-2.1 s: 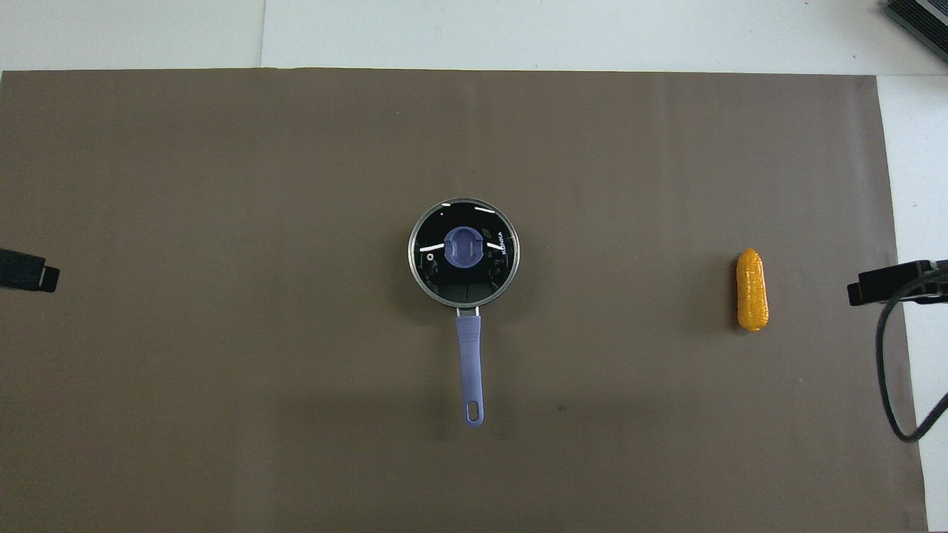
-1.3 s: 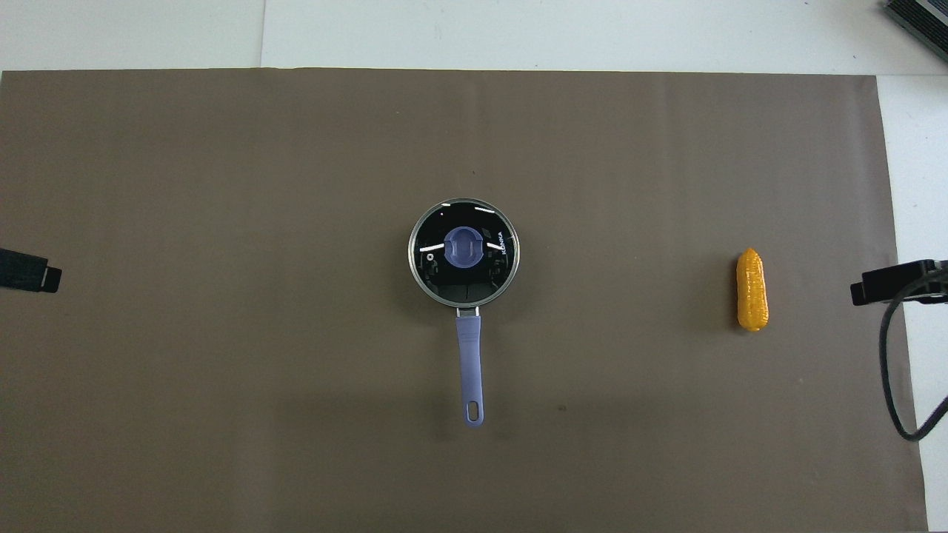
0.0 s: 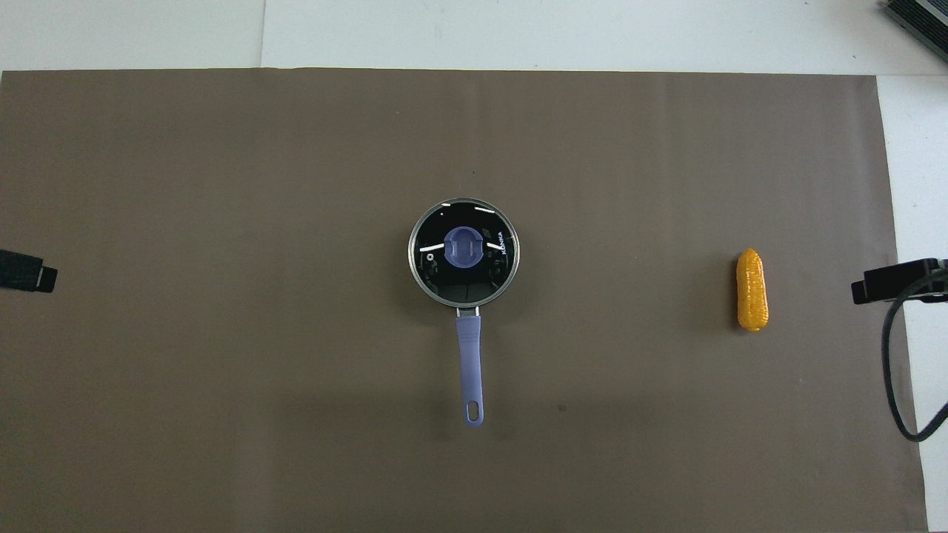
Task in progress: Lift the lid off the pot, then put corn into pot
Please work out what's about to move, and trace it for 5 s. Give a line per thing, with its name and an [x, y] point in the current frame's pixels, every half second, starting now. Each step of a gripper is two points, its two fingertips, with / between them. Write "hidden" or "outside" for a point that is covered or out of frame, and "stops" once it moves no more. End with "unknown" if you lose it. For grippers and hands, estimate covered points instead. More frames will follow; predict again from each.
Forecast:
robot's left gripper: [42, 280]/outside [54, 279]/outside [82, 248]/outside [203, 222]/[117, 199] [331, 220]/[257, 197] [424, 231]/[358, 213] [470, 239]/[409, 226] [489, 239]/[429, 230] [492, 252]/[435, 244] [484, 252]/[440, 248] [478, 250]/[441, 246]
robot's right gripper: [944, 291]/[860, 293] [945, 290]/[861, 292] outside/[866, 290] outside/[877, 286] stops

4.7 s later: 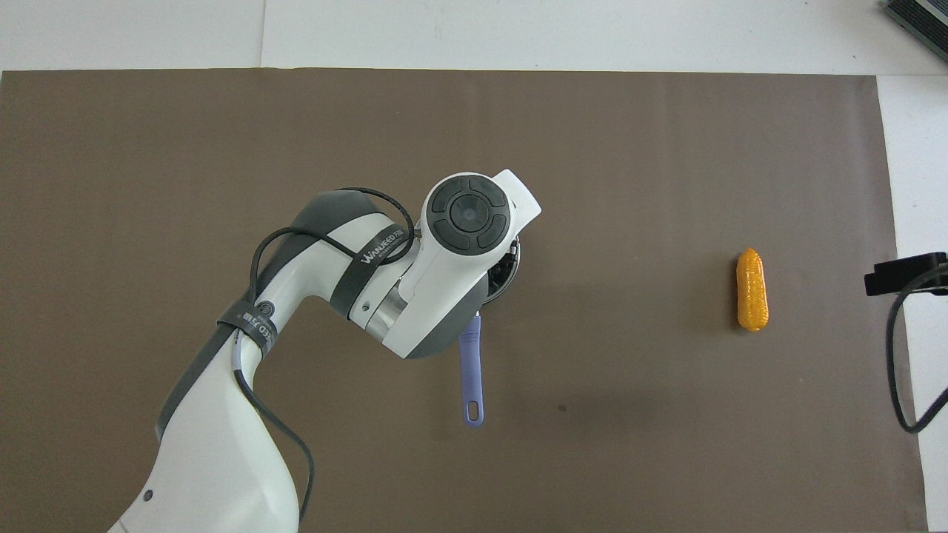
glass lid with blue knob: [464, 253] [463, 249] [456, 243] [404, 231] [316, 212] [223, 200] [189, 207] [180, 217] [186, 225] stops
yellow corn cob: [752, 290] [752, 290] [752, 290] [752, 290] [752, 290] [752, 290] [759, 267] [737, 244] [635, 248] [541, 248] [479, 252]
robot's left gripper: [480, 251]/[443, 248] [473, 246]/[437, 241] [464, 250]/[426, 245] [409, 222]/[369, 220] [318, 198]/[279, 195] [228, 199]/[192, 191] [181, 206]/[145, 196] [181, 215]/[148, 205] [187, 226]/[153, 216] [192, 212]/[138, 196] [132, 191]/[61, 167]
robot's right gripper: outside/[873, 284] outside/[873, 284] [947, 274]/[862, 275] [828, 244]/[767, 244] [784, 269]/[730, 266] [775, 290]/[726, 288] [759, 268]/[738, 268] [765, 231]/[739, 230] [630, 246]/[606, 236] [512, 243]/[492, 229] [481, 256]/[463, 244]

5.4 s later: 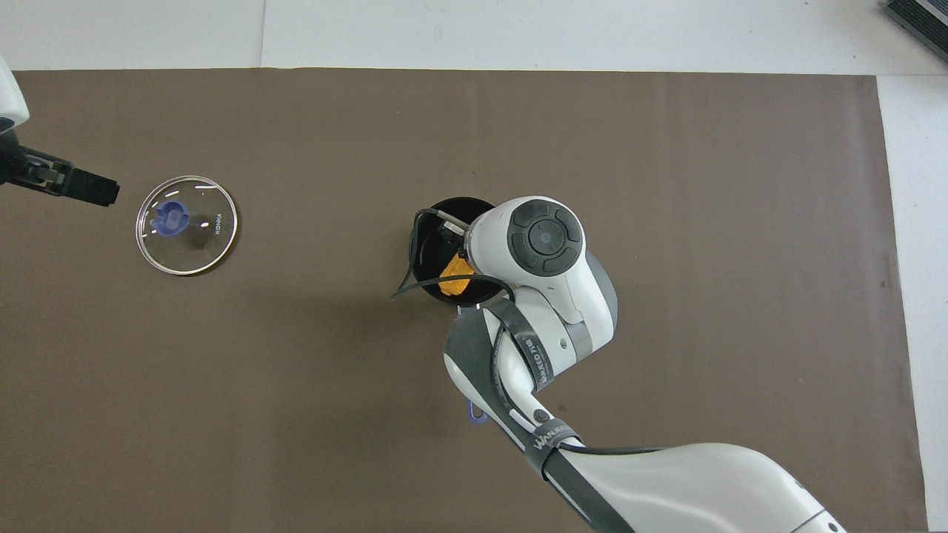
robot's left gripper: [106, 191]/[24, 166] [111, 212]/[28, 192] [108, 229]/[22, 206] [110, 234]/[22, 213] [107, 236]/[17, 214] [96, 247]/[1, 228] [87, 248]/outside [89, 247]/outside [97, 249]/outside [81, 247]/outside [78, 256]/outside
robot's right gripper: [481, 258]/[463, 246] [476, 263]/[458, 251] [479, 259]/[460, 249] [487, 238]/[451, 217] [561, 204]/[514, 182] [708, 207]/[651, 193] [853, 241]/[779, 232] [919, 257]/[840, 259] [913, 258]/[834, 260] [922, 262]/[842, 263] [944, 262]/[858, 265]

